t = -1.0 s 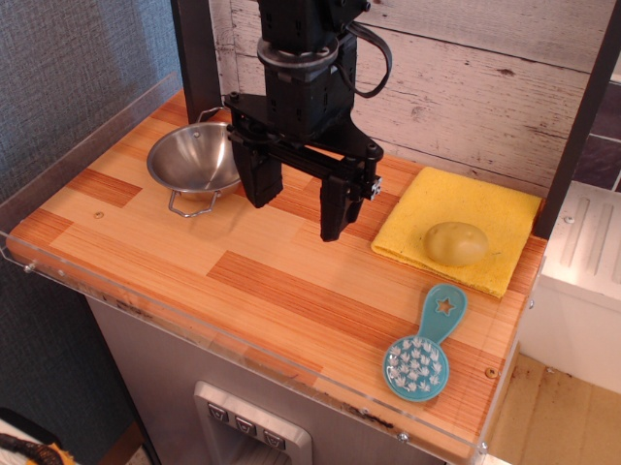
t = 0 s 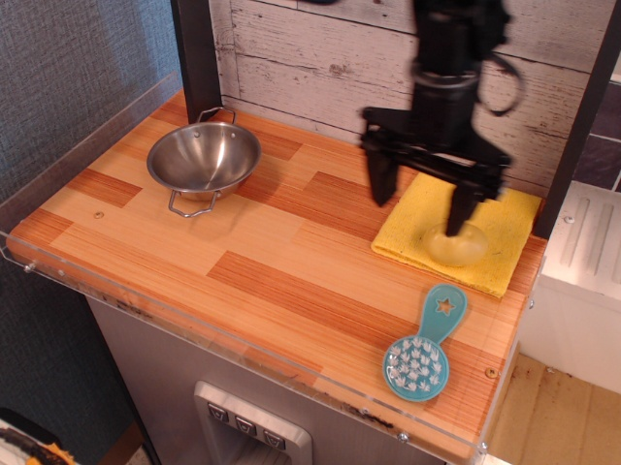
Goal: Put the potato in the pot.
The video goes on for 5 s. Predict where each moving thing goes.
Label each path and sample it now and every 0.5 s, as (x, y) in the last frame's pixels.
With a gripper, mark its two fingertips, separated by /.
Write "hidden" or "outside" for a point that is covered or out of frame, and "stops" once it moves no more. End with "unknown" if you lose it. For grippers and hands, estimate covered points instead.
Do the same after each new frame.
yellow potato: (455, 244) (455, 244) (455, 244) (456, 244) (458, 244) (464, 242) (423, 170) (318, 128) (213, 126) (179, 137) (209, 151)
black robot gripper: (381, 203)/(452, 234) (431, 188)/(501, 222) (431, 191)/(501, 227) (426, 213)/(495, 249) (421, 237)/(488, 274) (428, 244)/(482, 273) (387, 173)/(439, 195) (283, 137)/(336, 155) (180, 139)/(232, 152) (142, 149)/(196, 158) (149, 156)/(214, 166)

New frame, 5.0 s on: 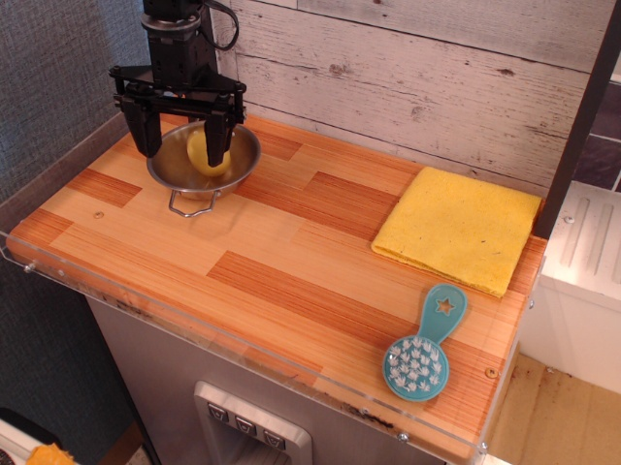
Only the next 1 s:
yellow potato: (209, 151) (224, 159) (224, 158)
black robot gripper: (149, 156)/(214, 166) (181, 137)/(249, 150) (248, 114)/(313, 137)

